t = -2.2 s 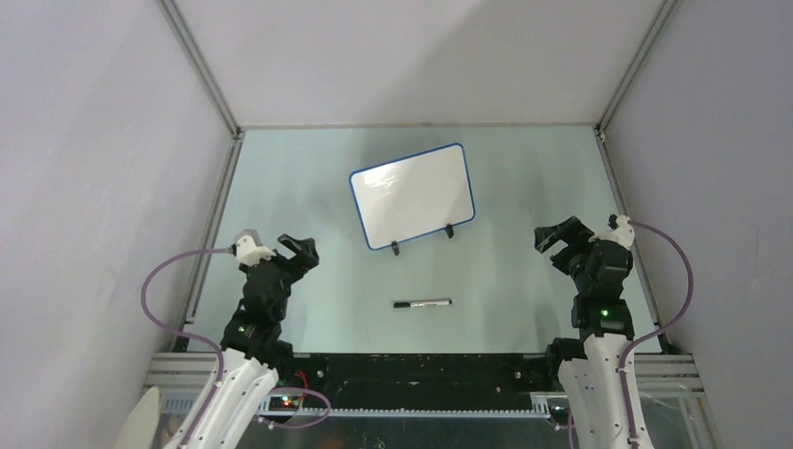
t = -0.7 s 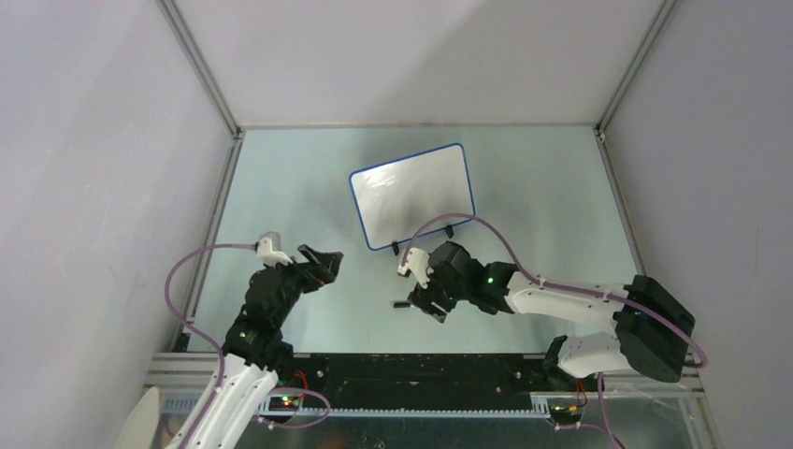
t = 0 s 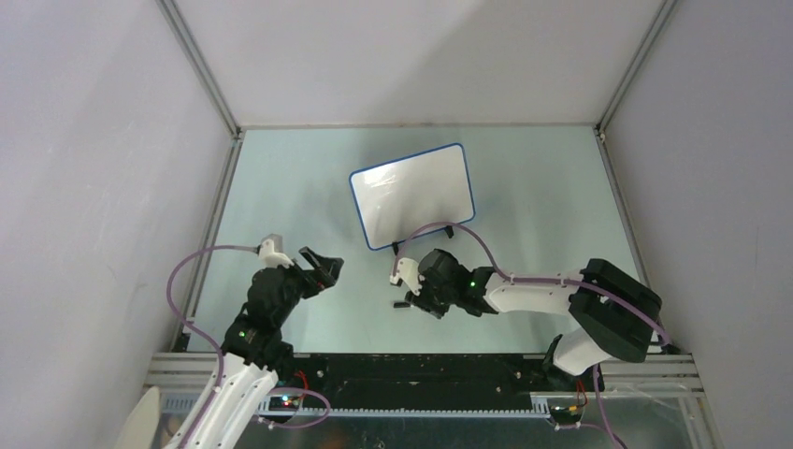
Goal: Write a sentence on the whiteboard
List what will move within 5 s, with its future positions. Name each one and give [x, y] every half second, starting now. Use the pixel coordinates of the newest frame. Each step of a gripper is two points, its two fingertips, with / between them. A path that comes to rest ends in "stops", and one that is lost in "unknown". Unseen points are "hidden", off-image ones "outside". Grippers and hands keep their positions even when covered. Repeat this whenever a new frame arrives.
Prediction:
white marker pen: [425, 303] [419, 294] [412, 285] [405, 280] [398, 281] [396, 283] [396, 283] [397, 281] [400, 265] [401, 254] [401, 252]
black marker cap: [401, 304] [397, 290] [393, 277] [387, 269] [380, 270] [376, 270] [375, 270] [374, 267] [376, 254] [377, 245] [376, 243]
robot's left gripper: [317, 271]/[341, 260] [316, 269]/[340, 258] [337, 272]/[355, 257] [358, 269]/[365, 249] [372, 273]/[379, 257] [373, 266]/[375, 260] [373, 266]/[375, 261] [375, 265]/[375, 265] [371, 252]/[371, 252] [377, 240]/[377, 240] [377, 238]/[377, 238]
robot's right gripper: [422, 308]/[426, 297] [420, 302]/[420, 302] [414, 285]/[414, 285] [408, 280]/[408, 280] [398, 279]/[398, 279] [394, 281]/[394, 281] [392, 279]/[392, 279] [390, 279]/[393, 275] [411, 258]/[433, 236] [402, 261]/[420, 244] [402, 252]/[406, 247]

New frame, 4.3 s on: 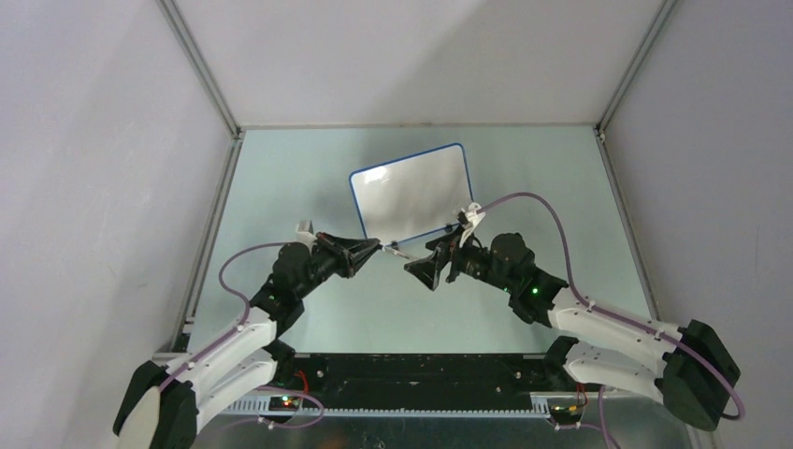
white marker pen: [401, 254] [401, 253] [400, 251] [401, 250] [402, 251] [402, 252] [420, 251] [441, 249] [458, 257] [453, 260] [449, 269]
black marker cap: [377, 246] [376, 244] [376, 241] [376, 241] [377, 243] [378, 244] [362, 241] [347, 241] [324, 265] [330, 255] [338, 252]
robot's left gripper: [377, 242]/[377, 242] [377, 239]/[377, 239] [377, 237]/[377, 237] [378, 238]/[378, 238] [379, 238]/[379, 238] [381, 240]/[381, 240] [362, 237]/[362, 237] [349, 238]/[349, 238] [323, 261]/[323, 261] [330, 254]/[330, 254] [342, 249]/[342, 249]
robot's right gripper: [406, 264]/[425, 244] [402, 252]/[408, 247] [399, 253]/[403, 249] [397, 255]/[401, 251] [396, 255]/[402, 250] [398, 252]/[400, 251] [414, 253]/[415, 251] [439, 250]/[440, 249] [458, 255]/[459, 254] [456, 258]/[456, 258] [454, 270]/[454, 269]

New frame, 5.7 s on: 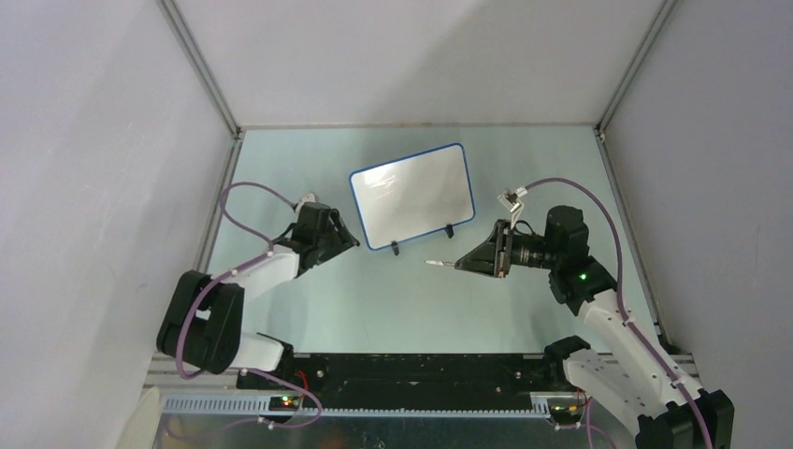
white marker pen: [452, 264] [459, 246] [461, 232] [459, 223] [457, 222] [452, 222] [420, 215] [406, 194] [400, 188] [392, 192] [383, 192]
robot's left gripper: [334, 250]/[353, 240] [319, 244]/[345, 230] [324, 226]/[349, 224] [344, 189]/[360, 191] [358, 170]/[361, 172] [361, 175]/[363, 176] [363, 177]/[366, 178] [361, 172]/[363, 173] [355, 173]/[356, 174] stops
robot's right gripper: [456, 263]/[457, 262] [466, 249]/[468, 248] [460, 225]/[461, 225] [457, 222]/[459, 222] [458, 221]/[460, 221] [456, 222]/[458, 221] [414, 210]/[416, 209] [403, 193]/[405, 192] [397, 186]/[399, 185] [388, 193]/[390, 192] [379, 190]/[381, 189]

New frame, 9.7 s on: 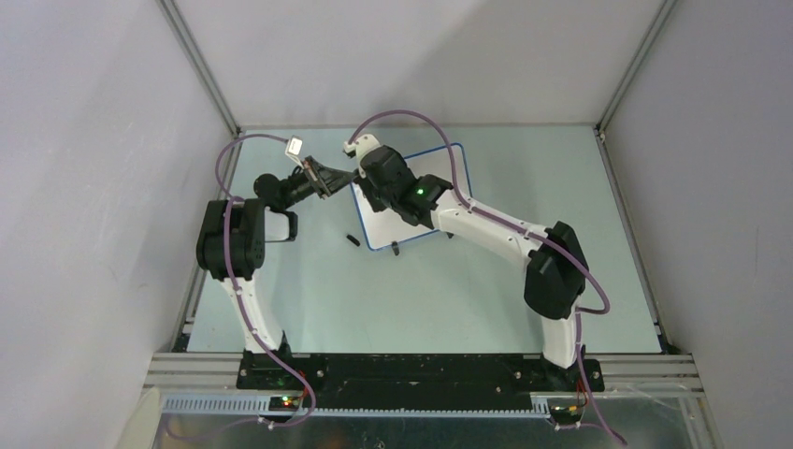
robot's right gripper: [371, 193]/[373, 192] [372, 195]/[374, 193] [375, 195]/[377, 193] [377, 194]/[379, 192] [382, 191]/[383, 190] [382, 185]/[384, 183] [378, 180]/[380, 179] [379, 182]/[381, 180] [382, 188]/[384, 187] [385, 197]/[387, 196] [387, 193]/[389, 192]

